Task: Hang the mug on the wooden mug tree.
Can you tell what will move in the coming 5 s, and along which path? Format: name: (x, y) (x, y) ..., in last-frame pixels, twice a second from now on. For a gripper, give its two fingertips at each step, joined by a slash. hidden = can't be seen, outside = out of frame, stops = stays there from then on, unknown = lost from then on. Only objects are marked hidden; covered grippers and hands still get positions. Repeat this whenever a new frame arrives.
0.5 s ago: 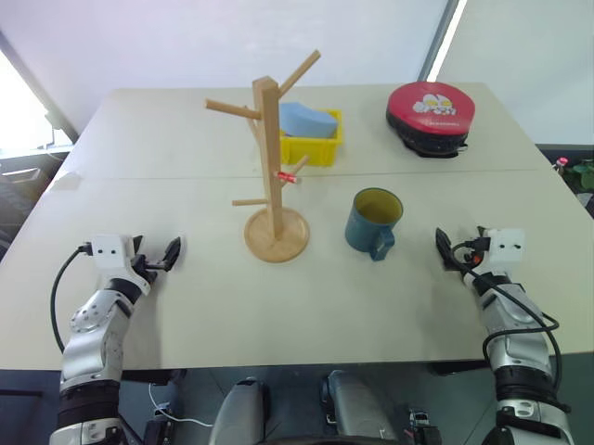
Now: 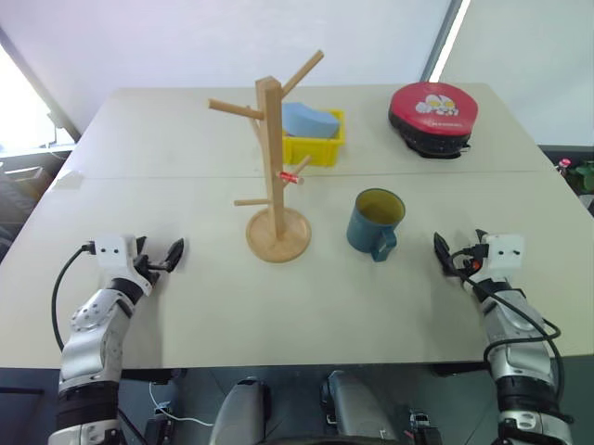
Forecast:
teal mug with yellow interior: (376, 222) (376, 222) (376, 222) (381, 221) (390, 220) (387, 230) (383, 242) (331, 222) (297, 211) (299, 210) (302, 208)
left gripper: (146, 236)/(183, 238) (206, 249)/(235, 268) (266, 262)/(287, 297) (280, 262)/(300, 303) (281, 261)/(302, 300) (282, 256)/(303, 296) (282, 252)/(304, 292) (246, 234)/(271, 267) (219, 216)/(247, 245) (218, 206)/(246, 235) (217, 196)/(245, 224)
right gripper: (434, 233)/(477, 229) (404, 242)/(429, 238) (374, 250)/(381, 247) (383, 250)/(394, 246) (403, 248)/(426, 242) (402, 243)/(422, 238) (405, 238)/(410, 235) (349, 198)/(353, 193) (312, 175)/(315, 167) (315, 180)/(324, 160) (319, 185)/(333, 152)

